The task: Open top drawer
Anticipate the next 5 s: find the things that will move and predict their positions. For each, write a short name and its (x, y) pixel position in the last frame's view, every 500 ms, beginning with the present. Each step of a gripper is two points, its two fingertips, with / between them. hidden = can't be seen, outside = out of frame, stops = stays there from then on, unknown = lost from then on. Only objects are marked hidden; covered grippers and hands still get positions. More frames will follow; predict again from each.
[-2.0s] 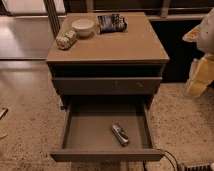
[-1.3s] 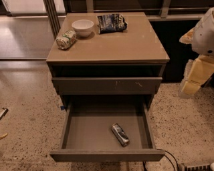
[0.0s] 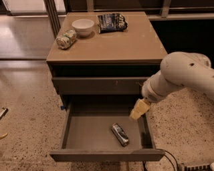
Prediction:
robot gripper with yellow fingers: (132, 119)/(140, 88) (122, 124)/(130, 101) (119, 130)/(125, 113) (118, 135)/(125, 118) (120, 133)/(127, 116) (124, 129)/(132, 110) (132, 123)/(139, 101) (135, 118)/(143, 93) (135, 115)/(143, 89) (133, 111)/(140, 86) (130, 108)/(138, 83)

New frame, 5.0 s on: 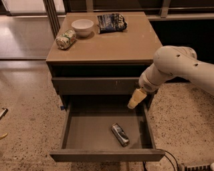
gray drawer with scratched front: (107, 79) (107, 79) (107, 79) (107, 80) (107, 82) (107, 84) (107, 85) (107, 89) (107, 93) (107, 95) (107, 95)
robot gripper with yellow fingers: (130, 108)/(138, 83) (127, 102)/(134, 79) (125, 97)/(132, 77) (125, 94)/(131, 77) (127, 94)/(132, 80) (130, 98)/(134, 83) (134, 110)/(140, 83) (138, 112)/(142, 91) (142, 113)/(144, 98) (145, 114)/(145, 103) (144, 117)/(144, 103)

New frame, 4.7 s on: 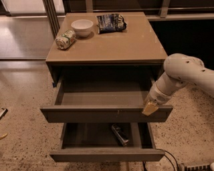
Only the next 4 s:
gray drawer with scratched front: (107, 96) (107, 95) (107, 95) (107, 95) (107, 98) (107, 100) (106, 103) (107, 105) (107, 108)
robot gripper with yellow fingers: (144, 114)/(144, 103) (144, 118)/(144, 103) (143, 122)/(144, 103) (145, 135)/(148, 101) (146, 131)/(147, 106) (147, 127)/(147, 112) (147, 128)/(146, 116) (148, 132)/(147, 119) (149, 138)/(148, 124)

